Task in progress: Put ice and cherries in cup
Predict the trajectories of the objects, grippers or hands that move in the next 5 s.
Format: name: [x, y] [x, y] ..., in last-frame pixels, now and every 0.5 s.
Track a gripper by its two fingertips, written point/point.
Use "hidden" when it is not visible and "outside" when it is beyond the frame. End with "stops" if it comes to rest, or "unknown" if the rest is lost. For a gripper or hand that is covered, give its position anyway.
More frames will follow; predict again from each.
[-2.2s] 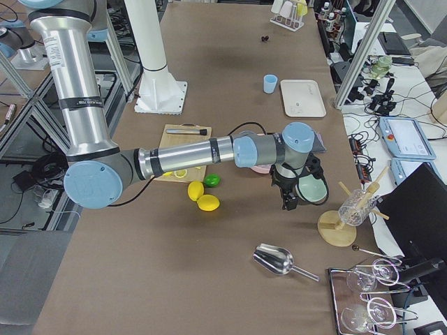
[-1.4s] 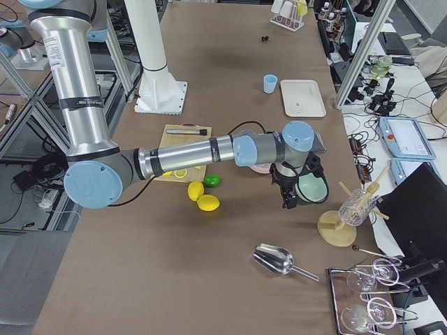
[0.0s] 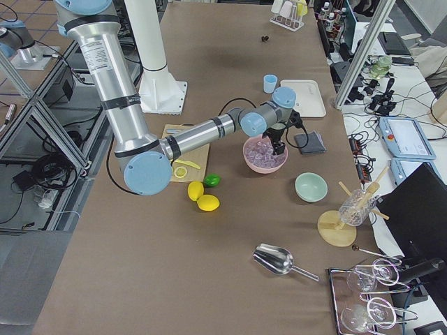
clear ice cube: [264, 161] [264, 161] [264, 161] [264, 159] [266, 151] [267, 143] [272, 115] [273, 90] [271, 77] [270, 76] hidden
robot's right gripper: [264, 138]/[274, 153] [259, 143]/[269, 157] [257, 149]/[265, 161] [257, 153]/[263, 161] [258, 156]/[260, 160] [263, 148]/[265, 151] [274, 111]/[275, 114] [273, 84]/[274, 87] [270, 73]/[271, 75] stops

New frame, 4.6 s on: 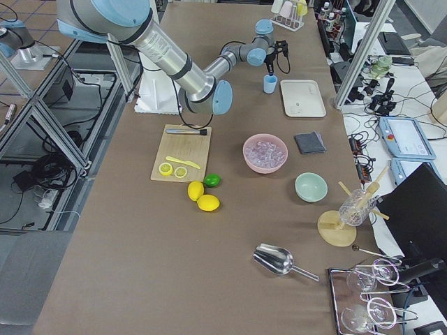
robot's right gripper: [271, 72]/[271, 75] [272, 70]/[273, 76] [275, 72]/[277, 84] [285, 98]/[290, 110] [280, 125]/[288, 137] [265, 139]/[274, 150] [263, 144]/[272, 153] [265, 148]/[275, 157] [263, 151]/[272, 160] [265, 154]/[270, 158] [268, 152]/[273, 157]

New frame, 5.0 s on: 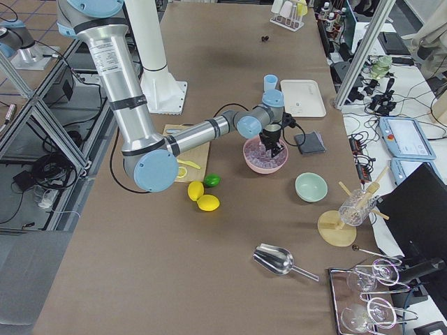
clear ice cube: [270, 154] [267, 127] [265, 100] [267, 89] [270, 81] [273, 76] hidden hidden hidden hidden hidden
robot's right gripper: [268, 152]/[273, 157] [268, 143]/[273, 147] [264, 102]/[267, 106] [267, 77]/[269, 81] [272, 73]/[274, 77] [273, 73]/[275, 77] [273, 73]/[276, 78] [273, 74]/[279, 84] [276, 92]/[285, 105] [268, 124]/[280, 136] [267, 142]/[278, 153]

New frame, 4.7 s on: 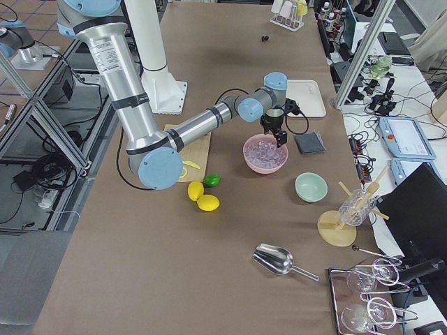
clear ice cube: [272, 161] [272, 161] [272, 161] [272, 160] [271, 157] [271, 154] [270, 133] [270, 109] [272, 93] [274, 77] hidden
robot's right gripper: [267, 134]/[279, 146] [267, 146]/[279, 158] [265, 149]/[277, 161] [265, 152]/[274, 161] [267, 153]/[273, 159] [269, 154]/[272, 157] [272, 136]/[275, 139] [270, 101]/[272, 105] [273, 74]/[274, 77] [275, 71]/[276, 74] [271, 74]/[272, 77]

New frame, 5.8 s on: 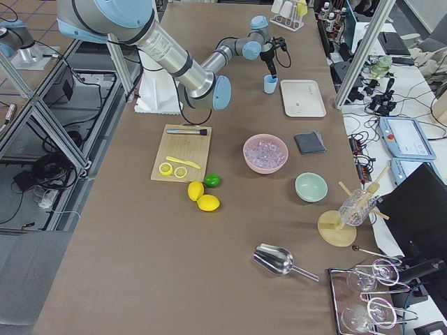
dark cherries: hidden hidden [265, 38] [265, 38] [265, 38] [265, 38] [269, 37] [272, 45] [275, 59] [277, 67] hidden
robot's left gripper: outside/[264, 0] [267, 9]/[265, 14] [270, 25]/[267, 31] [267, 34]/[263, 40] [264, 37]/[261, 43] [262, 40]/[261, 42] [265, 38]/[265, 40] [274, 34]/[274, 36] [276, 49]/[276, 50] [273, 72]/[273, 73] [271, 76]/[271, 77]
robot's right gripper: [270, 70]/[274, 78] [281, 75]/[287, 88] [287, 109]/[298, 125] [276, 151]/[291, 169] [271, 164]/[287, 182] [271, 164]/[287, 182] [270, 164]/[286, 182] [269, 165]/[284, 183] [267, 167]/[283, 186] [268, 171]/[283, 189] [270, 173]/[285, 191]

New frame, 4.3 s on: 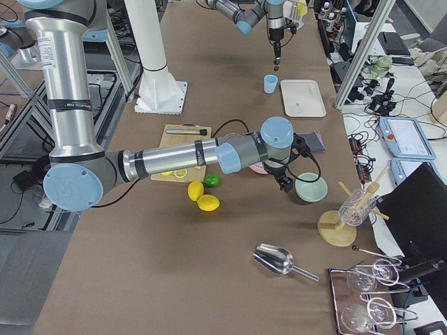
robot's left gripper: [275, 65]/[275, 66] [271, 76]/[272, 77] [270, 77]/[270, 78] [270, 72]/[272, 76] [276, 46]/[278, 51] [276, 8]/[275, 12] outside/[260, 4] outside/[245, 2] outside/[241, 2] outside/[247, 1] outside/[266, 3]
robot's right gripper: [268, 169]/[283, 188] [269, 172]/[284, 191] [270, 173]/[285, 191] [270, 173]/[285, 191] [270, 174]/[285, 192] [270, 178]/[285, 197] [274, 187]/[288, 206] [280, 191]/[294, 211] [287, 186]/[301, 205] [286, 189]/[299, 209] [285, 193]/[297, 213]

